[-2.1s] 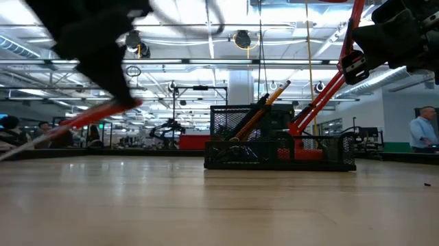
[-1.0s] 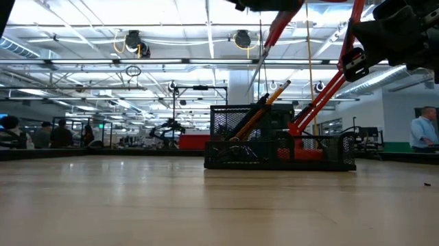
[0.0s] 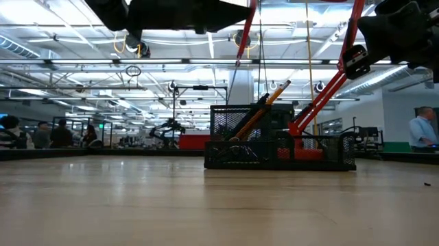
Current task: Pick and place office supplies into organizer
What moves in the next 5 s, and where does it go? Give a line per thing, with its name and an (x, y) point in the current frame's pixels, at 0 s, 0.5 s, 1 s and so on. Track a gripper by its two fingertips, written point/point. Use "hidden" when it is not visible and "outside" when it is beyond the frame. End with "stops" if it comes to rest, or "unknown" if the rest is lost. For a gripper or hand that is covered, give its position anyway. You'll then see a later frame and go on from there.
red-handled scissors: (242, 48) (241, 79) (242, 99) (247, 102) stops
robot's left gripper: (252, 12)/(252, 12) (255, 47)/(255, 47) (261, 78)/(261, 78) (263, 92)/(263, 92) (266, 89)/(266, 89) (261, 43)/(261, 43) (193, 32)/(192, 32) (193, 61)/(192, 61) (194, 70)/(192, 70) (193, 72)/(192, 72) (196, 66)/(194, 65)
robot's right gripper: (358, 30)/(358, 31) (354, 33)/(354, 33) (354, 33)/(354, 33) (354, 33)/(354, 33) (354, 33)/(354, 33) (355, 37)/(355, 37) (355, 43)/(355, 43) (355, 47)/(355, 47) outside outside outside

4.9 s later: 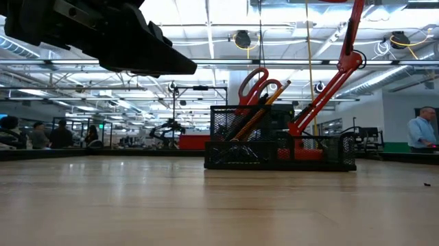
pink sticky note pad: hidden hidden hidden hidden (374, 183) (373, 180) (367, 180) (361, 179) (339, 176) stops
robot's left gripper: (196, 66)/(194, 65) (196, 66)/(195, 65) (195, 68)/(194, 67) (193, 70)/(192, 69) (190, 76)/(189, 75) (188, 82)/(186, 82) stops
robot's right gripper: outside outside outside outside (351, 162)/(349, 161) (427, 128)/(366, 117) (436, 169)/(381, 140) (408, 177)/(373, 151) (388, 167)/(387, 167) (382, 144)/(375, 139) (362, 166)/(326, 137)

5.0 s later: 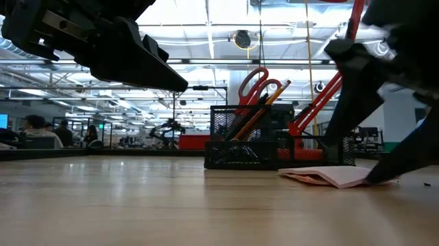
red-handled scissors: (250, 103) (250, 103) (250, 103) (249, 103) (249, 104) (249, 104) (249, 104) (249, 104) (249, 104) (253, 104) (261, 105)
pink sticky note pad: (339, 176) (328, 175) (316, 169) (318, 170) (321, 171) (318, 172) (310, 177) (335, 181) (342, 179) (346, 178) (349, 178)
black mesh desk organizer: (276, 142) (276, 142) (276, 142) (277, 142) (278, 142) (278, 142) (278, 142) (278, 142) (278, 142) (282, 142) (289, 142)
robot's left gripper: (186, 84)/(184, 83) (184, 88)/(182, 87) (184, 88)/(182, 87) (185, 87)/(183, 86) (211, 132)/(210, 132) (251, 138)/(250, 139) (246, 147)/(246, 147) (236, 156)/(236, 156) (242, 152)/(242, 152) (260, 172)/(261, 172) (294, 191)/(296, 191)
robot's right gripper: (362, 166)/(326, 137) (354, 178)/(332, 159) (339, 162)/(338, 162) (335, 109)/(335, 109) (349, 143)/(349, 143) (320, 154)/(320, 154) (330, 182)/(330, 182) (344, 139)/(341, 137) (407, 146)/(362, 132) (421, 154)/(374, 134) (412, 174)/(368, 147)

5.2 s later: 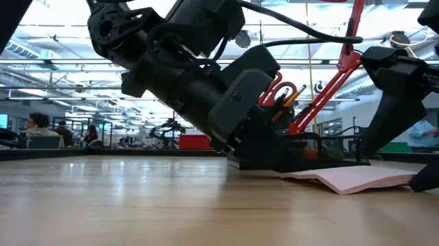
red-handled scissors: (263, 105) (265, 105) (265, 105) (265, 105) (265, 105) (265, 105) (265, 105) (259, 106) (254, 106) (253, 106) (250, 105)
pink sticky note pad: (350, 178) (350, 161) (354, 113) (350, 81) (347, 50) (349, 59) (338, 90) (318, 113) (311, 127) (311, 132) (309, 134)
black mesh desk organizer: (292, 142) (294, 142) (294, 142) (294, 142) (294, 142) (294, 142) (294, 142) (287, 142) (283, 142) (282, 142) (280, 142)
robot's left gripper: (294, 192)/(295, 193) (294, 194)/(295, 195) (294, 194)/(296, 195) (293, 196)/(294, 197) (273, 181)/(274, 181) (237, 42)/(237, 41) (214, 24)/(213, 22) (206, 40)/(204, 39) (198, 68)/(197, 68) stops
robot's right gripper: (405, 171)/(363, 144) (374, 148)/(371, 146) (373, 82)/(371, 81) (354, 44)/(353, 44) (354, 8)/(353, 8) (365, 32)/(364, 31) (340, 64)/(340, 64) (322, 97)/(322, 97) (309, 106)/(309, 105) (310, 117)/(310, 116) (307, 114)/(306, 110)

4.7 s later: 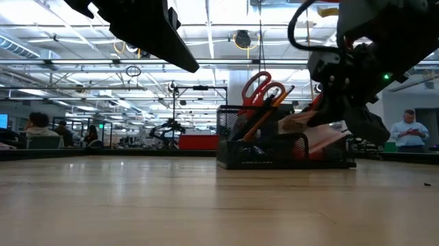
red-handled scissors: (252, 106) (249, 105) (248, 105) (248, 105) (248, 105) (248, 105) (248, 105) (248, 105) (247, 101) (252, 85) (252, 85)
pink sticky note pad: (311, 133) (307, 135) (305, 135) (305, 134) (303, 128) (309, 137) (310, 141) (306, 138) stops
black mesh desk organizer: (281, 142) (278, 142) (278, 142) (278, 142) (278, 142) (278, 142) (278, 142) (277, 142) (275, 140) (272, 132) (272, 132)
robot's right gripper: (308, 113)/(308, 112) (306, 114)/(305, 110) (305, 111)/(303, 106) (303, 108)/(302, 103) (301, 96)/(300, 92) (313, 123)/(311, 120) (313, 123)/(312, 120) (307, 117)/(306, 116) (312, 140)/(310, 137) (316, 147)/(307, 135) (307, 138)/(299, 128)

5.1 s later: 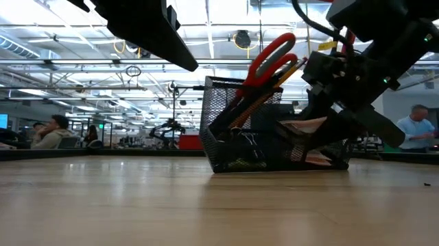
red-handled scissors: (252, 85) (247, 98) (247, 101) (247, 101) (247, 101) (247, 102) (246, 102) stops
pink sticky note pad: (307, 139) (307, 140) (307, 141) (307, 140) (307, 142) (306, 142) (305, 141) (305, 141) (305, 140) (298, 134) (301, 146)
black mesh desk organizer: (272, 133) (273, 139) (274, 141) (274, 141) (274, 141) (273, 141) (272, 141) (272, 141) (272, 141) (272, 141) (267, 141)
robot's right gripper: (306, 137)/(299, 128) (302, 136)/(295, 128) (301, 127)/(291, 117) (312, 127)/(301, 118) (310, 114)/(303, 110) (304, 110)/(303, 110) (305, 110)/(302, 108) (309, 111)/(298, 104) (304, 119)/(298, 113) (293, 102)/(293, 102) (298, 133)/(298, 133)

